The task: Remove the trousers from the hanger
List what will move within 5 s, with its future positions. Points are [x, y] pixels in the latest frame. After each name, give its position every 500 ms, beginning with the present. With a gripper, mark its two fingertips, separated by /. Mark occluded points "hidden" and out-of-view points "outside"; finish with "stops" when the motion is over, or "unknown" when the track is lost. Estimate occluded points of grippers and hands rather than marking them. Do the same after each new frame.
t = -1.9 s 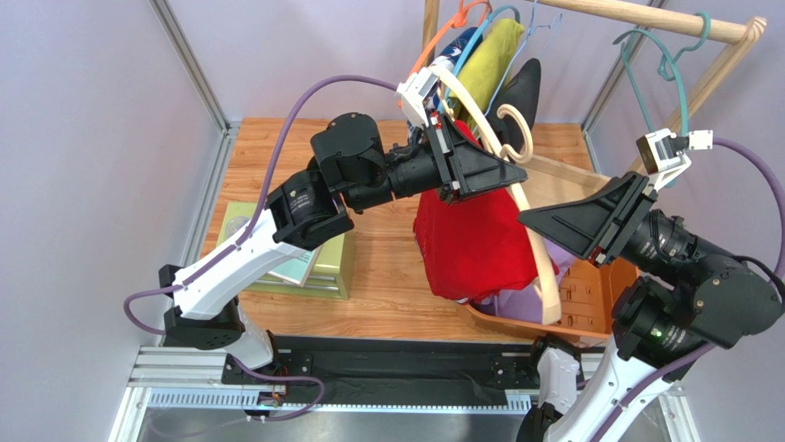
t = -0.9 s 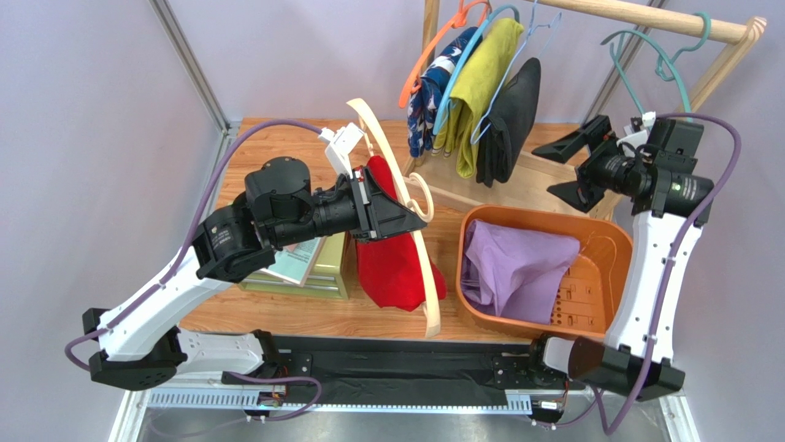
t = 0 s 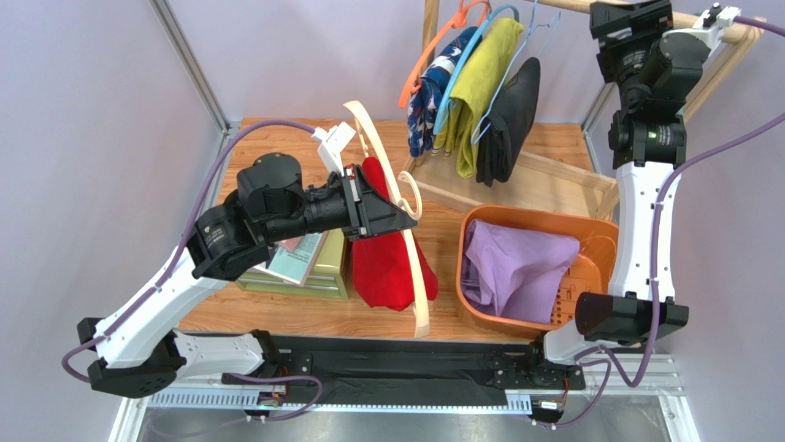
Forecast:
cream hanger: [394, 216] [395, 219] [394, 221] [397, 228] [391, 234] [370, 245] [370, 256] [357, 265] [361, 267] [355, 275] [350, 285]
red trousers: [390, 246] [395, 247] [393, 249] [395, 254] [396, 259] [380, 270] [385, 279] [370, 286] [377, 288] [380, 297] [396, 231]
black trousers: [508, 122] [508, 119] [498, 95] stops
light blue wire hanger: [513, 69] [513, 66] [503, 49] stops
wooden clothes rack: [558, 117] [554, 112] [530, 94] stops
robot's left gripper: [414, 221]/[414, 221] [413, 222]/[413, 222] [412, 224]/[412, 224] [412, 229]/[412, 229] [408, 230]/[408, 230] [380, 227]/[380, 227] [381, 233]/[381, 233] [361, 238]/[361, 238] [365, 236]/[365, 236] [353, 256]/[353, 256] [353, 269]/[353, 269]
robot's right gripper: [597, 5]/[605, 36] outside outside outside/[543, 24] [474, 112]/[504, 131] [439, 297]/[471, 275] [422, 348]/[443, 298] [381, 323]/[411, 282] [389, 302]/[389, 301] [395, 267]/[396, 266] [424, 164]/[425, 163]

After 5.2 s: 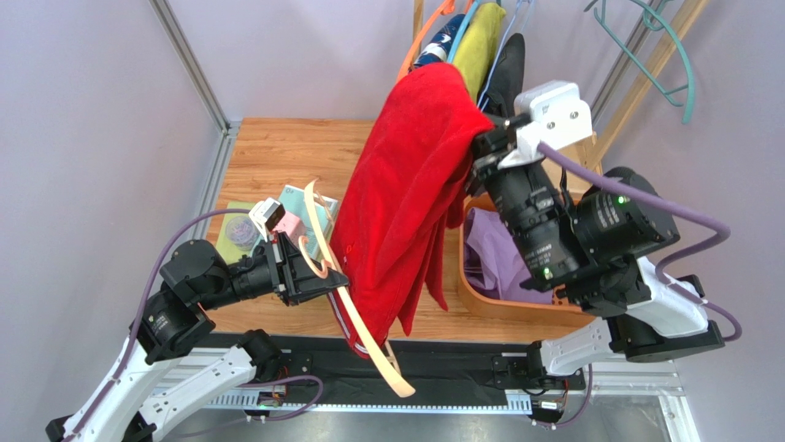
cream hanger: [347, 289] [346, 298] [355, 297] [362, 297] [359, 296] [359, 293] [363, 281] [363, 263] [361, 254] [362, 255] [396, 239]
red trousers: [402, 203] [481, 161] [533, 188] [561, 226] [530, 238] [516, 243] stops
robot's left gripper: [349, 278]/[349, 278] [350, 287]/[350, 287] [362, 283]/[362, 283] [369, 282]/[369, 282] [364, 284]/[364, 284] [364, 280]/[364, 280] [368, 269]/[368, 269] [366, 245]/[366, 245] [366, 239]/[366, 239] [366, 240]/[366, 240] [352, 248]/[351, 238]
robot's right gripper: [458, 109]/[459, 108] [530, 56]/[531, 55] [621, 86]/[622, 86] [612, 155]/[614, 155] [525, 238]/[535, 239] [507, 227]/[551, 232] [459, 278]/[478, 253] [413, 353]/[423, 316] [381, 325]/[399, 305] [399, 317]/[406, 309] [424, 300]/[431, 294]

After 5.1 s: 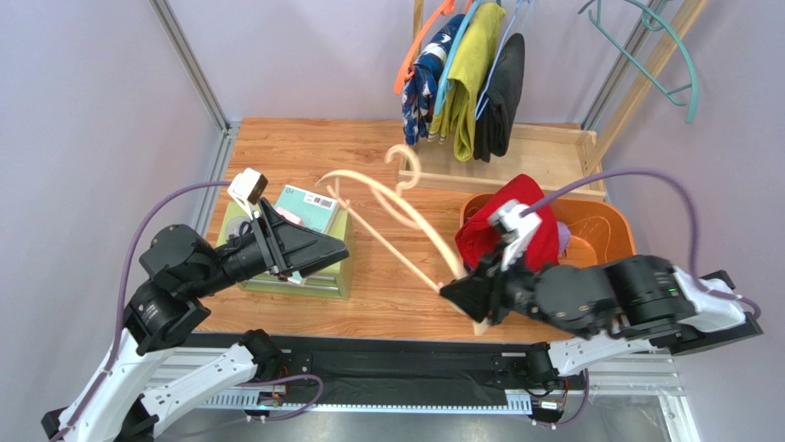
cream hanger: [407, 233] [473, 182] [411, 162] [376, 106] [529, 52] [575, 84] [562, 75] [562, 56] [581, 52] [592, 44] [596, 51]
robot's left gripper: [349, 249]/[347, 241] [339, 256]/[334, 250] [340, 263]/[338, 256] [334, 267]/[331, 260] [319, 273]/[315, 267] [343, 266]/[344, 257] [336, 269]/[335, 262] [323, 273]/[320, 267] [329, 273]/[327, 266] stops
robot's right gripper: [443, 289]/[450, 283] [483, 235]/[490, 236] [476, 251]/[484, 248] [393, 186]/[403, 182] [514, 108]/[525, 107] [575, 168]/[587, 168] [545, 143]/[555, 144] [560, 93]/[569, 95] [581, 79]/[589, 82] [592, 70]/[599, 74] [592, 71]/[598, 76]

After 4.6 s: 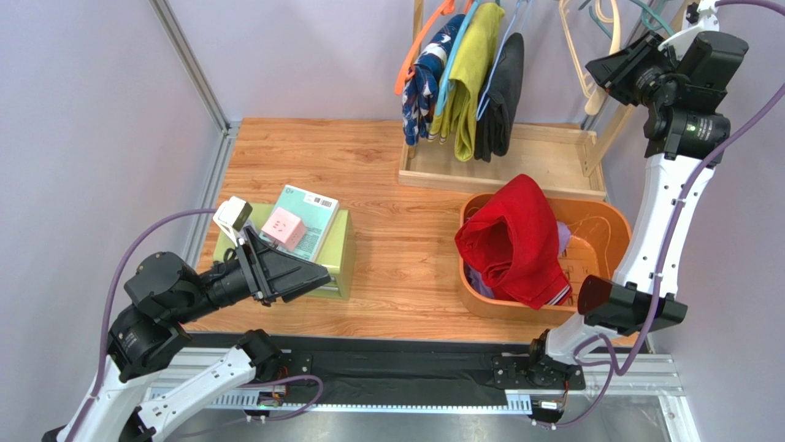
light blue wire hanger: [502, 50] [502, 50] [502, 50] [502, 50] [502, 50] [502, 50] [507, 52] [510, 53] [511, 51] [515, 47] [520, 41]
robot's left gripper: [331, 275]/[329, 267] [330, 275]/[329, 268] [332, 276]/[331, 268] [336, 277]/[334, 269] [330, 277]/[327, 271] [332, 276]/[330, 268] [348, 268]/[350, 259] [357, 260]/[360, 252] [359, 258]/[363, 250] stops
robot's right gripper: [592, 66]/[599, 70] [595, 73]/[601, 78] [620, 72]/[656, 101] [573, 52]/[626, 65] [499, 79]/[526, 83] [479, 89]/[512, 95] [491, 95]/[511, 100] [496, 87]/[518, 92] [500, 90]/[505, 91] [505, 89]/[508, 90] [503, 84]/[506, 84]

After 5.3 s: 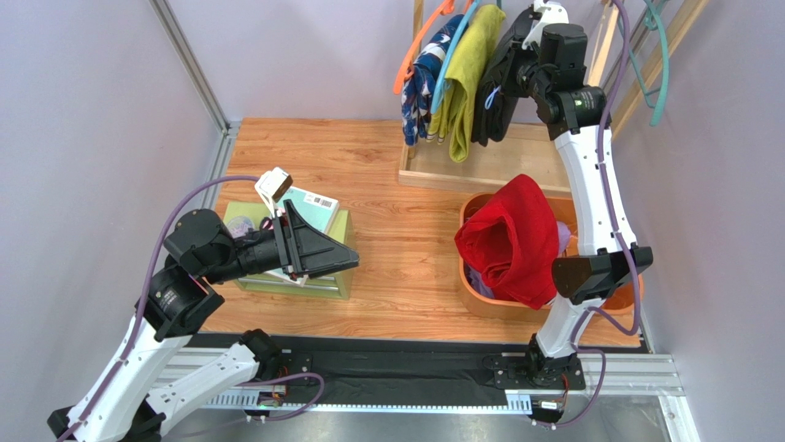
black trousers: [502, 81] [515, 105] [495, 157] [460, 223] [426, 274] [399, 279] [395, 284] [384, 278] [386, 270] [374, 270] [367, 273]
light blue wire hanger: [524, 38] [556, 56] [565, 96] [514, 150] [457, 195] [423, 209] [420, 220] [405, 225] [389, 230] [369, 230] [358, 227]
robot's left gripper: [359, 259]/[360, 252] [367, 257]/[369, 248] [366, 258]/[365, 250] [373, 229]/[361, 221] [380, 185]/[374, 173] [411, 202]/[414, 192] [433, 204]/[437, 196] [425, 206]/[425, 206] [411, 210]/[411, 210] [389, 199]/[389, 199] [381, 197]/[381, 197]
robot's right gripper: [498, 73]/[501, 73] [525, 99]/[529, 100] [516, 160]/[519, 160] [503, 238]/[504, 237] [444, 276]/[445, 275] [418, 275]/[420, 273] [409, 287]/[411, 285] [392, 293]/[397, 288] [424, 287]/[445, 256] [424, 297]/[443, 255] [408, 320]/[413, 267]

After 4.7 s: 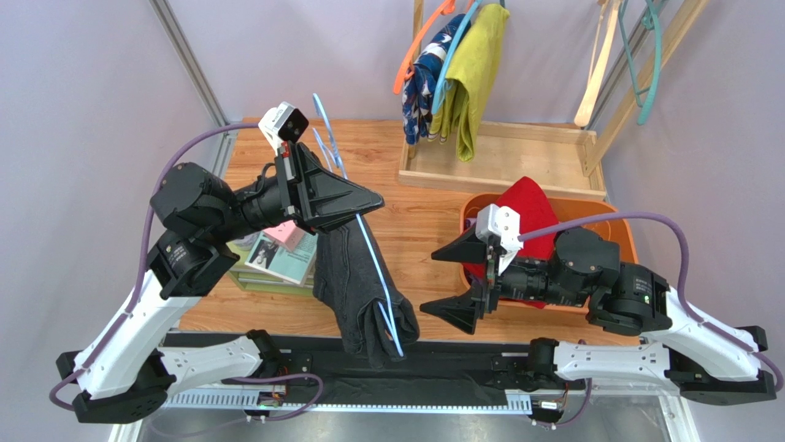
black trousers: [359, 273] [374, 273] [372, 273] [373, 277] [355, 282] [367, 269] [374, 265] [370, 264] [369, 262] [369, 254] [361, 259]
light blue wire hanger: [357, 227] [358, 227] [348, 238] [344, 248] [359, 239] [360, 231] stops
robot's left gripper: [381, 196]/[381, 196] [381, 197]/[381, 197] [365, 207]/[365, 207] [360, 228]/[360, 228] [384, 206]/[384, 206] [384, 198]/[384, 198] stops
robot's right gripper: [419, 308]/[429, 258] [390, 335]/[393, 280] [388, 298]/[390, 283] [407, 285]/[408, 281] [385, 324]/[389, 298] [376, 324]/[386, 293] [399, 325]/[409, 287] [386, 320]/[399, 286] [371, 302]/[388, 269] [370, 277]/[387, 252] [368, 269]/[384, 246]

